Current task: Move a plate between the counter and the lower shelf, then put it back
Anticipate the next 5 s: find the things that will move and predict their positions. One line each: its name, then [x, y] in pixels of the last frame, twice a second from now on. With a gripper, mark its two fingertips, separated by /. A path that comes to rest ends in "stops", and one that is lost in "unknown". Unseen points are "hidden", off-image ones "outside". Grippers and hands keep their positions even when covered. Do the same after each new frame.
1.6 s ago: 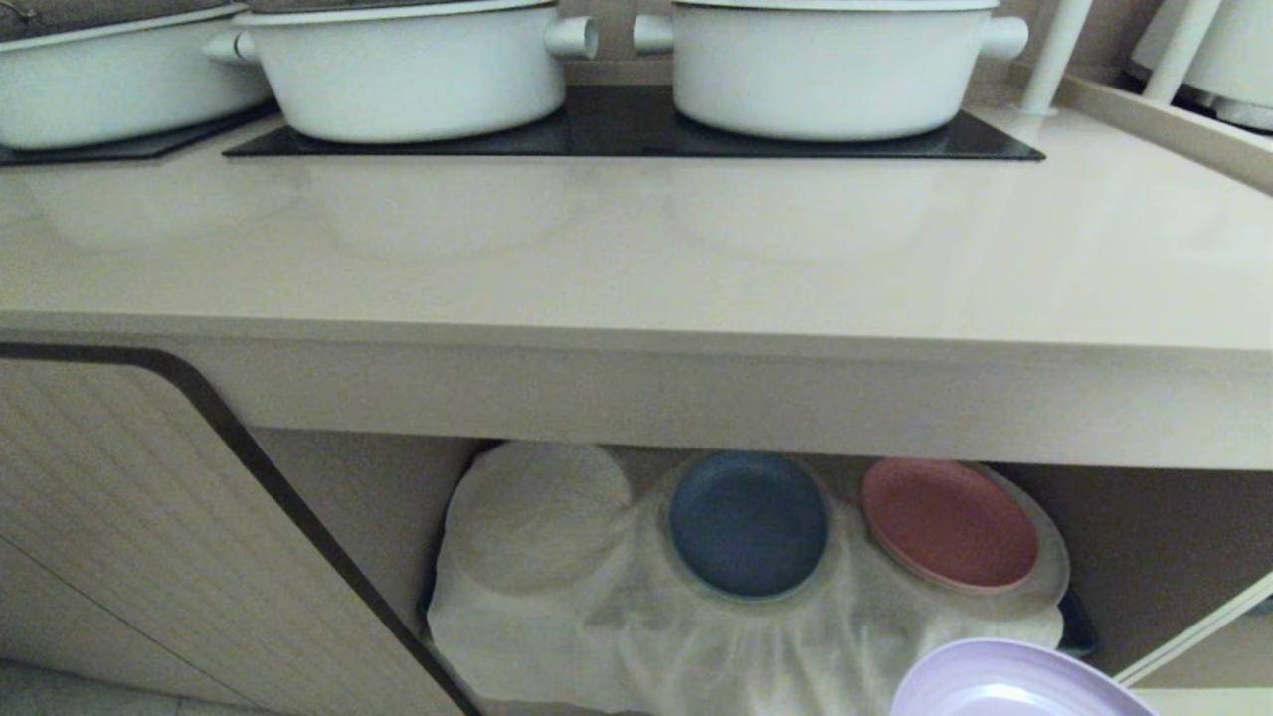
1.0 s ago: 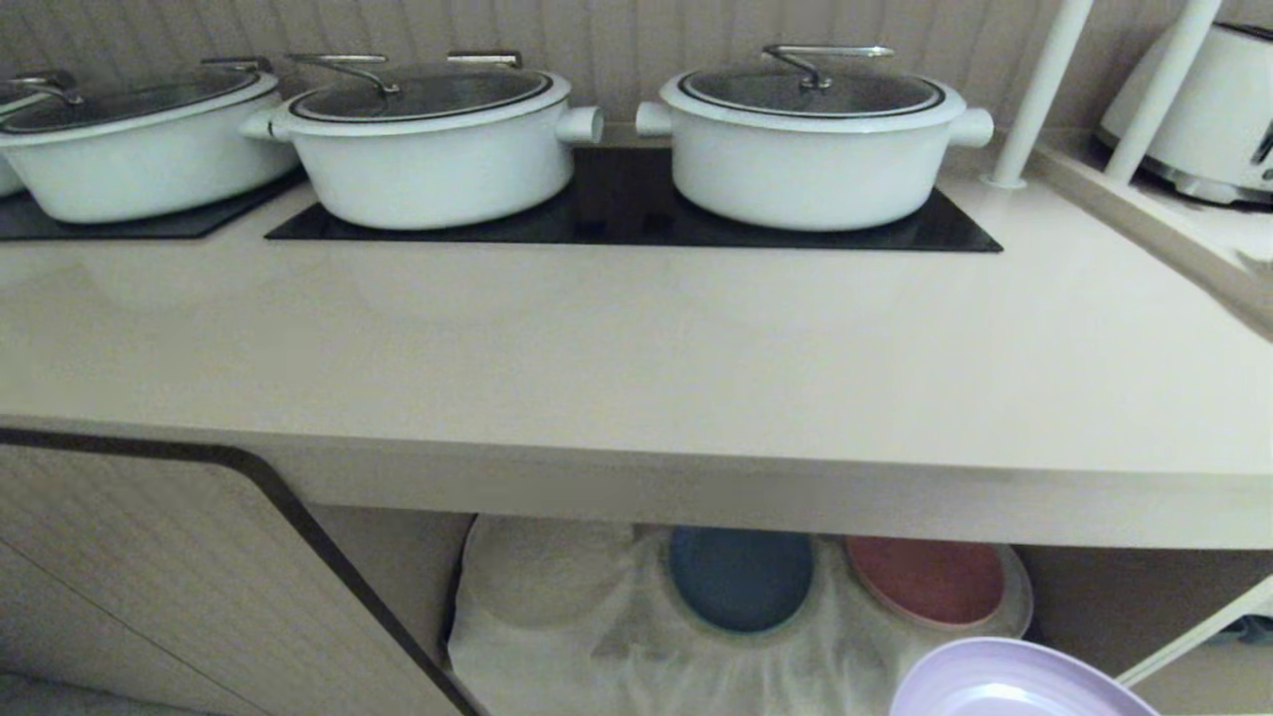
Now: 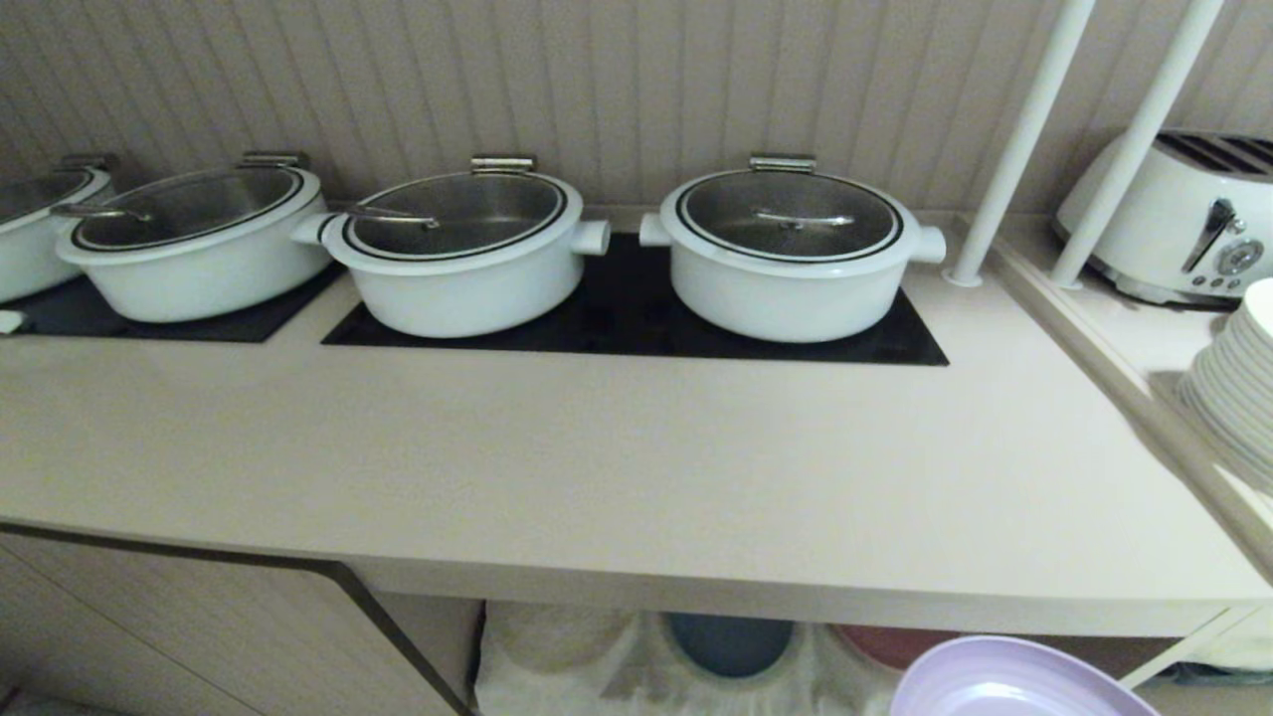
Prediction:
purple plate: [1054, 714] [1054, 714] [1054, 714] [1056, 714] [1054, 714] [1044, 714] [1015, 714] [970, 643] [898, 584] [819, 530] [796, 506]
robot's right gripper: outside outside outside outside outside outside [1152, 699]/[1155, 699] [1073, 608]/[1076, 608] [973, 515]/[976, 516] [890, 486]/[892, 486] [862, 466]/[864, 466]

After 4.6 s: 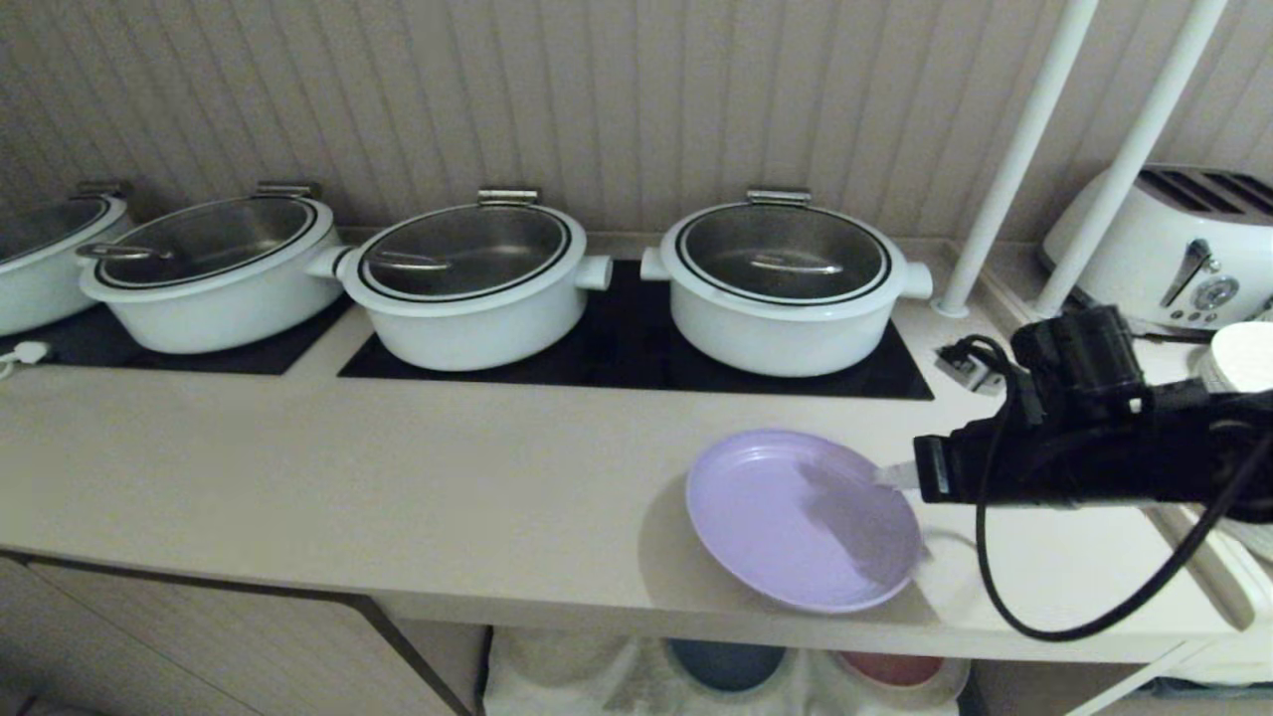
purple plate: [804, 519] [794, 502] [784, 485] [780, 478] [779, 472] [784, 476] stops
robot's right gripper: [880, 480]/[882, 480] [861, 463]/[863, 463] [858, 461]/[860, 461] [855, 452]/[858, 452] [854, 447]/[856, 447] [859, 449]/[862, 449] [861, 453]/[863, 453] [847, 452]/[877, 453] [835, 441]/[890, 444] [847, 436]/[913, 439] [918, 462]/[926, 462]

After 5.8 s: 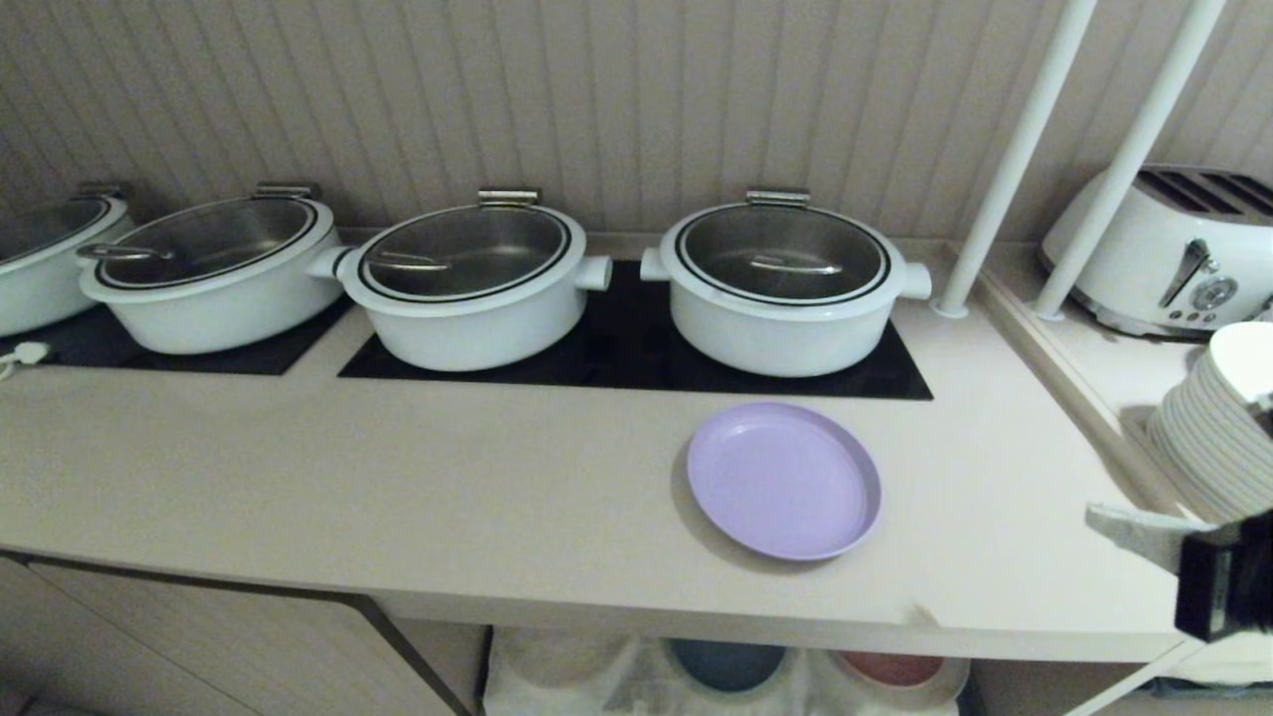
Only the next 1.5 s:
robot's right gripper: [1090, 520]/[1094, 519] [1240, 616]/[1245, 615] outside outside

